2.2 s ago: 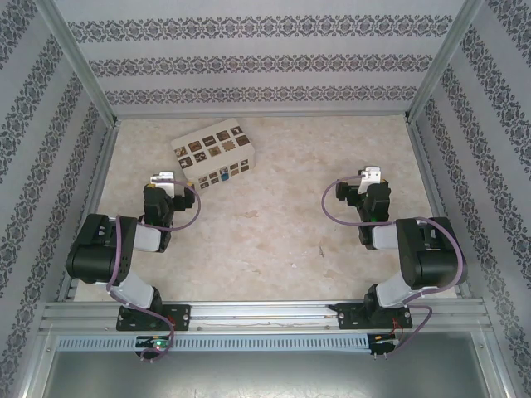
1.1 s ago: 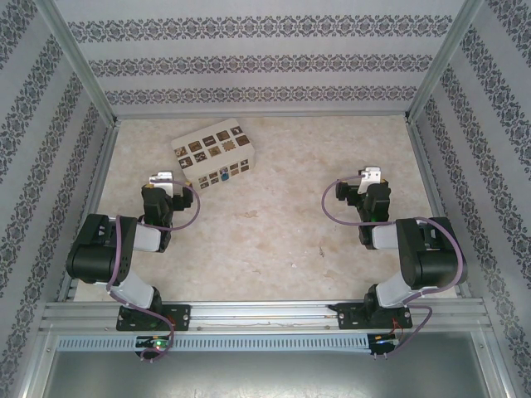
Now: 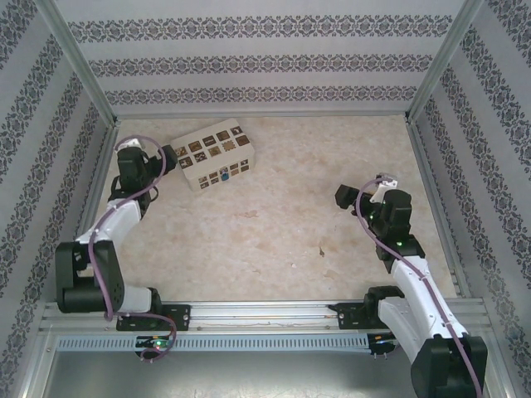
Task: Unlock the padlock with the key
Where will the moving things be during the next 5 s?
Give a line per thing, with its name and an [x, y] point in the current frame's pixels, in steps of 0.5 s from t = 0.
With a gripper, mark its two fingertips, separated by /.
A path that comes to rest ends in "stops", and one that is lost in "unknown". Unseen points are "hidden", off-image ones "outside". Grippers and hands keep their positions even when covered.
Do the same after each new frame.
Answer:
beige box with brown picture squares: [213, 153] [213, 153] [213, 153] [217, 155] [238, 162] [264, 175] [274, 184] stops
small blue padlock: [225, 176] [225, 176] [225, 176] [228, 176] [243, 186] [260, 201] [266, 210] stops
robot's left gripper: [142, 163]/[167, 151] [170, 162]/[184, 149] [177, 159]/[187, 149] [180, 160]/[189, 152] [203, 159]/[213, 155] [232, 164]/[242, 164] [243, 167]/[254, 169] [230, 146]/[245, 146] [213, 168]/[228, 165] [208, 182]/[223, 179] [208, 181]/[223, 179]
robot's right gripper: [342, 186]/[366, 194] [331, 196]/[351, 205] [331, 198]/[351, 206] [331, 197]/[352, 206] [331, 198]/[351, 206] [331, 199]/[352, 208] [329, 213]/[348, 221] [322, 232]/[338, 237] [318, 249]/[332, 252] [319, 252]/[328, 253] [321, 253]/[327, 253]

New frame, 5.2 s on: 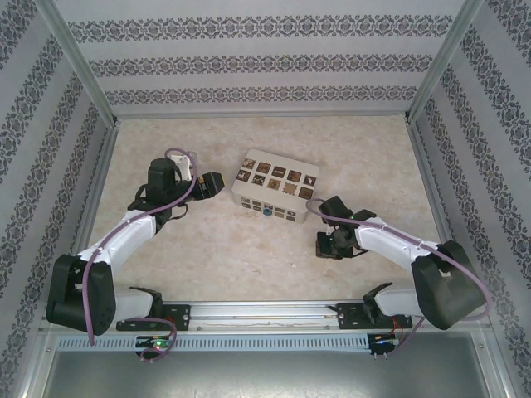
small metal key: hidden hidden hidden [304, 211] [297, 206] [291, 202] [290, 200] [297, 198] [292, 197] [280, 197] [281, 197]
robot's left gripper: [208, 182]/[223, 179] [208, 182]/[223, 179] [209, 180]/[224, 177] [231, 172]/[242, 172] [271, 186]/[279, 189] [286, 197]/[292, 199] [291, 197]/[293, 198] [290, 195]/[290, 195] [283, 191]/[283, 191] stops
robot's right gripper: [321, 254]/[325, 255] [322, 252]/[322, 252] [318, 241]/[318, 241] [305, 216]/[305, 216] [296, 208]/[296, 207] [291, 206]/[291, 206] [291, 204]/[291, 204] [292, 203]/[298, 200] [288, 203]/[293, 198] [281, 203]/[284, 200] [281, 201]/[282, 201]

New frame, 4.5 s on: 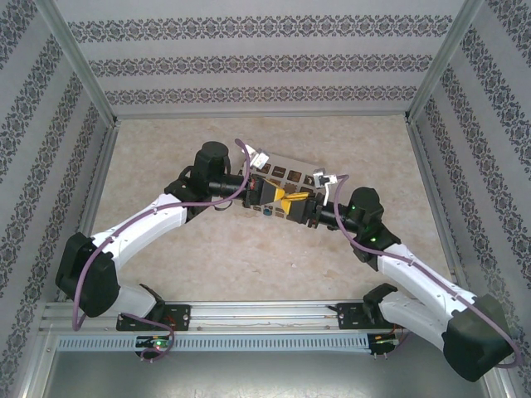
small blue padlock: [267, 211] [267, 211] [267, 211] [267, 211] [267, 210] [265, 208] [260, 206] stops
small metal key: [280, 197] [281, 197] [283, 196] [283, 198] [286, 196] [287, 192] [281, 192] [280, 192] [275, 186] [270, 181] [267, 178]
robot's left gripper: [283, 193]/[283, 193] [283, 193]/[283, 193] [274, 183]/[279, 191] [236, 186]/[255, 200] [232, 208]/[252, 218] [235, 216]/[254, 224] [238, 214]/[255, 220] [245, 208]/[260, 213] [249, 206]/[262, 209] stops
robot's right gripper: [281, 203]/[284, 200] [281, 201]/[282, 201] [284, 201]/[284, 201] [286, 203]/[286, 203] [289, 198]/[289, 198] [287, 199]/[287, 199] [282, 198]/[282, 198] [281, 198]/[281, 198] [278, 198]/[278, 198] [271, 183]/[271, 183] [267, 184]/[267, 184]

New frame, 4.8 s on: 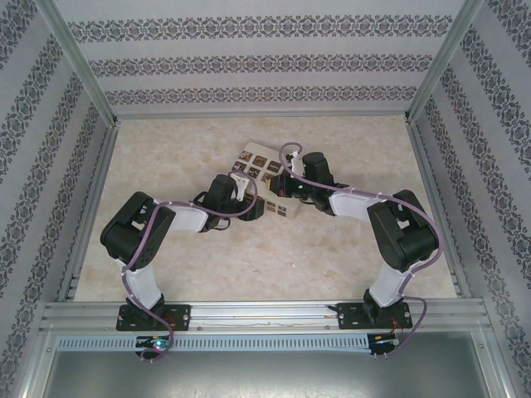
small metal key: [267, 178] [267, 178] [266, 177] [266, 177] [267, 178] [269, 181] [278, 196] [286, 210] [287, 216] [286, 217] [280, 210]
robot's left gripper: [251, 204]/[263, 207] [254, 205]/[265, 208] [255, 204]/[265, 208] [254, 204]/[264, 208] [256, 203]/[262, 206] [258, 205]/[263, 207] [263, 206]/[268, 206] [267, 207]/[271, 206] stops
robot's right gripper: [268, 185]/[268, 185] [267, 184]/[267, 184] [267, 184]/[267, 184] [267, 184]/[267, 184] [267, 184]/[267, 184] [268, 185]/[268, 185] [277, 183]/[277, 183] [291, 206]/[291, 206] [287, 229]/[287, 229] [285, 224]/[285, 224] [280, 215]/[280, 215]

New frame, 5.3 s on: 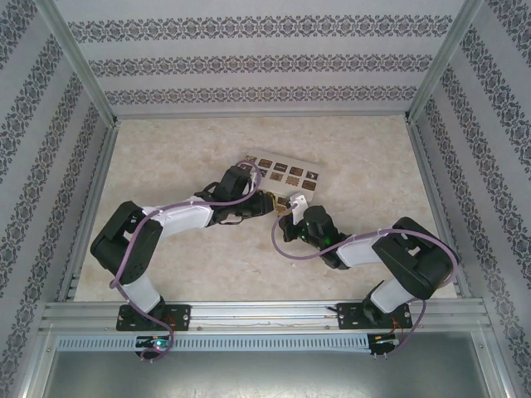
beige box with brown picture squares: [277, 183] [277, 183] [276, 182] [275, 181] [274, 180] [272, 178] [272, 177] [269, 175] [267, 173] stops
small metal key: [280, 210] [279, 209] [279, 209] [278, 207] [277, 204] [276, 203] [275, 201] [273, 199] [271, 197] [270, 199] [270, 204]
robot's right gripper: [279, 214]/[279, 214] [279, 213]/[279, 213] [280, 213]/[280, 213] [278, 213]/[278, 213] [277, 210]/[277, 210] [275, 208]/[275, 208] [275, 208]/[275, 208] [273, 205]/[273, 205] [270, 202]/[270, 202] [270, 204]/[270, 204] [269, 208]/[269, 208]

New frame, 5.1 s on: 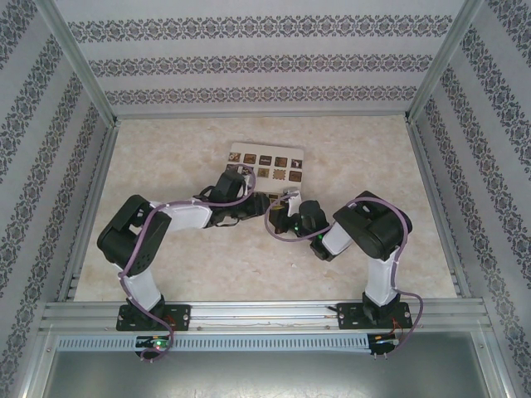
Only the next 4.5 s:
small metal key: [270, 205] [269, 205] [266, 207] [262, 208] stops
robot's left gripper: [260, 210]/[270, 207] [243, 205]/[254, 201] [232, 212]/[243, 208] [243, 214]/[247, 209] [247, 209]/[250, 204] [250, 206]/[253, 200] [253, 205]/[256, 200] [257, 205]/[259, 201] [258, 204]/[260, 200] [257, 200]/[259, 198]

